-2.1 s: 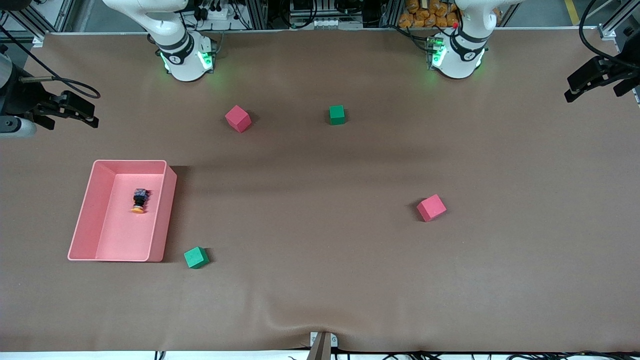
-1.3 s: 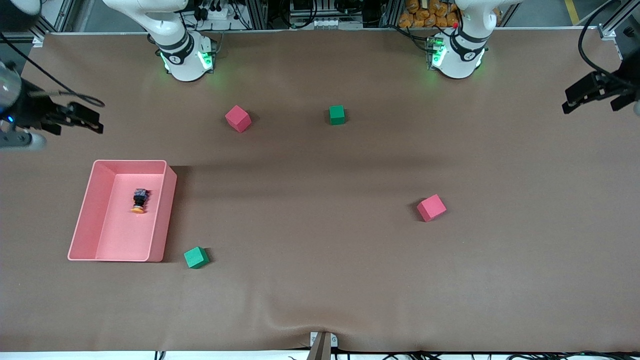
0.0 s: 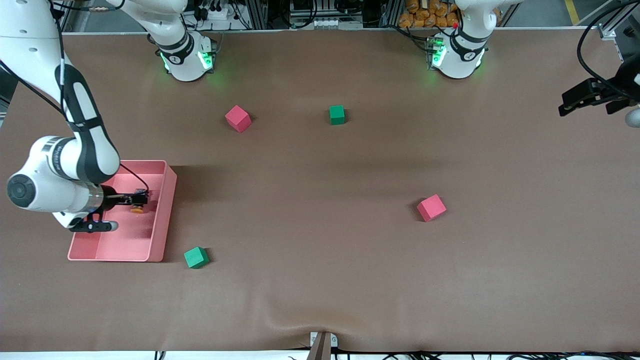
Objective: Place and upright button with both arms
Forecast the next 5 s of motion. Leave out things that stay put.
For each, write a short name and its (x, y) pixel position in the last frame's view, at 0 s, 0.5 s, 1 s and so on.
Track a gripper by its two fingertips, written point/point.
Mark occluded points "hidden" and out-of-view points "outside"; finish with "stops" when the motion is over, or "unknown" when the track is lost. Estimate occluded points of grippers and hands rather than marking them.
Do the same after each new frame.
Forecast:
black push button with orange cap: (140, 200) (140, 200) (133, 200) (164, 197) (226, 191) (316, 181) (344, 173) stops
robot's left gripper: (562, 113)/(606, 110) (559, 111)/(603, 108) (575, 103)/(622, 99) (586, 102)/(633, 97) (573, 102)/(619, 99) (556, 110)/(600, 112) (554, 113)/(597, 116) (556, 113)/(599, 116) (567, 116)/(611, 117) (576, 116)/(621, 113) (514, 122)/(556, 124)
robot's right gripper: (119, 201)/(144, 201) (127, 207)/(151, 206) (131, 208)/(142, 207) (109, 201)/(118, 200) (174, 197)/(184, 196) (315, 184)/(325, 182) (339, 178)/(348, 176) (337, 184)/(346, 182) (307, 190)/(335, 189) (178, 179)/(210, 187) (81, 143)/(120, 144)

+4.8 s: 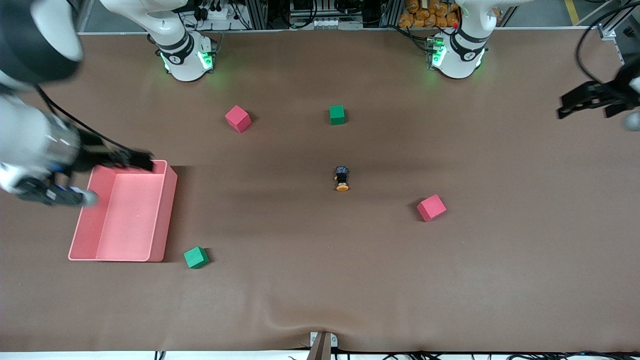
black push button with orange cap: (342, 178) (342, 178) (342, 178) hidden hidden hidden hidden hidden hidden hidden (320, 184)
robot's left gripper: (561, 116)/(605, 114) (457, 141)/(493, 149) (372, 171)/(402, 175) (338, 176)/(365, 175) (329, 175)/(354, 174) (328, 174)/(353, 172) (330, 173)/(351, 172) (335, 174)/(347, 172) (335, 175)/(346, 172) (321, 176)/(331, 172) (308, 183)/(319, 178)
robot's right gripper: (118, 164)/(153, 168) (60, 128)/(98, 131) (53, 115)/(92, 119) (45, 130)/(85, 133) (51, 129)/(91, 131) (51, 129)/(91, 131) (50, 129)/(91, 131) (57, 124)/(97, 125) stops

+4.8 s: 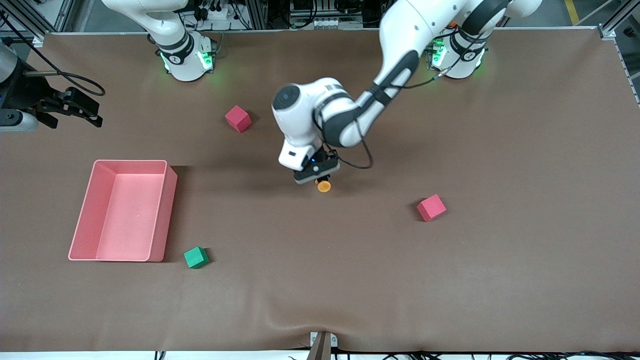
black push button with orange cap: (323, 184) (316, 184) (309, 185) stops
robot's left gripper: (316, 179)/(327, 175) (298, 179)/(309, 176) (295, 188)/(306, 185) (302, 190)/(313, 187) (295, 184)/(317, 178) (284, 154)/(307, 142) (285, 124)/(312, 108) (420, 147)/(456, 130) (534, 167)/(574, 156) (572, 135)/(619, 130) (553, 111)/(597, 107)

